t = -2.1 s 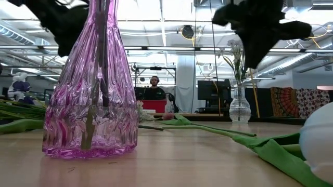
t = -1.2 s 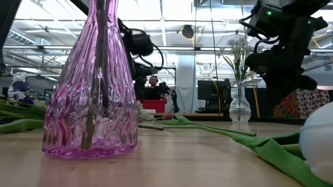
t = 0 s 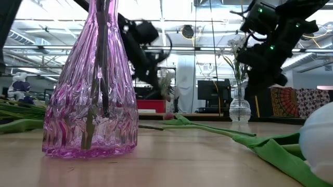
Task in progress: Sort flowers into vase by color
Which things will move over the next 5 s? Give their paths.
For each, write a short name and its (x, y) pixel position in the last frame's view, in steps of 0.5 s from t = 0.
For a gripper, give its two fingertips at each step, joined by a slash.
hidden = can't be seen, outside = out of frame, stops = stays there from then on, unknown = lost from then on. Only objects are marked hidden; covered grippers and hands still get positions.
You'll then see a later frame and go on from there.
bunch of small white flowers: (162, 87) (183, 25) (191, 12) (192, 9) (194, 7) (201, 10) (209, 12) (232, 45) (292, 103) (302, 113) (301, 112)
robot's left gripper: (160, 89)/(160, 89) (182, 35)/(182, 35) (193, 12)/(193, 12) (195, 9)/(195, 8) (196, 8)/(196, 8) (195, 9)/(196, 5) (195, 10)/(196, 7) (194, 11)/(194, 11) (194, 13)/(194, 13) (193, 19)/(194, 17) (193, 20)/(194, 19)
robot's right gripper: (245, 100)/(245, 100) (208, 38)/(209, 40) (198, 5)/(199, 14) outside/(189, 4) (189, 4)/(189, 5) (195, 3)/(195, 3) (196, 2)/(196, 2) (221, 2)/(220, 7) (231, 19)/(232, 30) (248, 43)/(251, 52) (285, 90)/(290, 90)

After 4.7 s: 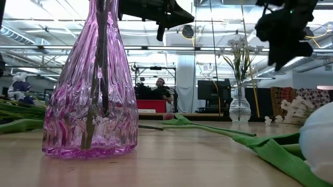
bunch of small white flowers: (301, 112) (301, 112) (302, 113) (259, 110) (226, 48) (218, 14) (234, 15) (247, 26) (247, 41) (242, 61) (241, 67)
robot's left gripper: (193, 19)/(194, 17) (192, 25)/(193, 23) (192, 26)/(193, 24) (192, 26)/(193, 24) (192, 20)/(193, 18) (194, 11)/(194, 9) (193, 14)/(194, 12) (193, 14)/(194, 12) (194, 13)/(194, 11) (196, 9)/(196, 7) (195, 12)/(196, 10)
robot's right gripper: (270, 67)/(276, 71) (312, 95)/(315, 92) (323, 116)/(327, 113) (283, 125)/(284, 125) (211, 53)/(211, 53) (209, 2)/(209, 2) (238, 18)/(238, 18) (243, 28)/(243, 28) (244, 42)/(244, 42) (240, 62)/(243, 62) (241, 52)/(247, 53)

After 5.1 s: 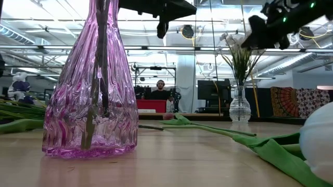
bunch of small purple flowers: (44, 111) (44, 111) (44, 111) (44, 111) (44, 111) (44, 111) (43, 110) (40, 106) (48, 96) (101, 89) (126, 110)
robot's left gripper: (195, 11)/(195, 9) (183, 17)/(183, 15) (136, 34)/(136, 32) (89, 47)/(90, 46) (54, 64)/(54, 64) (46, 79)/(40, 79) (43, 88)/(24, 87) (21, 117)/outside (30, 91)/(28, 91) (100, 91)/(97, 91) (125, 84)/(115, 89)
robot's right gripper: (241, 48)/(247, 50) (243, 40)/(245, 45) (236, 55)/(236, 56) (246, 64)/(246, 64) (244, 60)/(244, 60) stops

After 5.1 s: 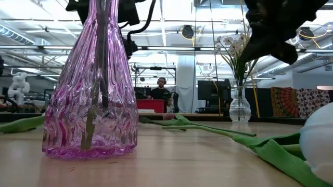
bunch of small purple flowers: (127, 117) (127, 118) (127, 118) (126, 119) (117, 117) (122, 81) (117, 42) (113, 28) (108, 14) (104, 0) (109, 4)
purple glass vase: (94, 83) (94, 83) (94, 83) (94, 83) (94, 83) (94, 83) (94, 83) (94, 83) (94, 83) (94, 83) (104, 84)
robot's left gripper: (123, 83)/(113, 90) (117, 87)/(129, 86) (117, 105)/(133, 100) (118, 125)/(135, 121) (122, 129)/(127, 128) (131, 84)/(131, 84) (112, 50)/(113, 50) outside outside outside outside
robot's right gripper: (240, 62)/(240, 62) (233, 69)/(233, 69) (229, 68)/(229, 68) (231, 69)/(231, 69) (231, 70)/(231, 70) (231, 70)/(231, 70) (231, 69)/(231, 69) (229, 68)/(229, 68) (231, 70)/(231, 70) (232, 71)/(232, 71) (236, 73)/(236, 73)

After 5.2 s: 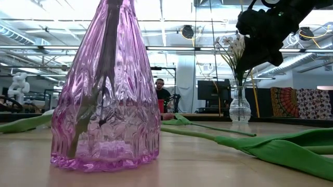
bunch of small purple flowers: (111, 5) (111, 5) (111, 8) (110, 8) (110, 8) (111, 8) (113, 8) (117, 9) (120, 10) (116, 9) (106, 10)
purple glass vase: (109, 84) (109, 84) (109, 84) (109, 84) (109, 84) (106, 84) (106, 84) (111, 83) (116, 82) (110, 81) (98, 83)

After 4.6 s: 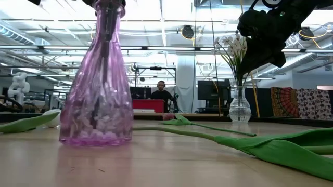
white tulip with green leaves: (23, 124) (23, 124) (23, 124) (23, 124) (23, 124) (23, 124) (23, 124) (25, 124) (29, 123) (39, 121) (39, 121)
robot's left gripper: outside outside outside outside outside outside (66, 67)/(70, 55) (28, 105)/(41, 100) (23, 131)/(26, 131) (41, 114)/(42, 114) (40, 114)/(48, 115)

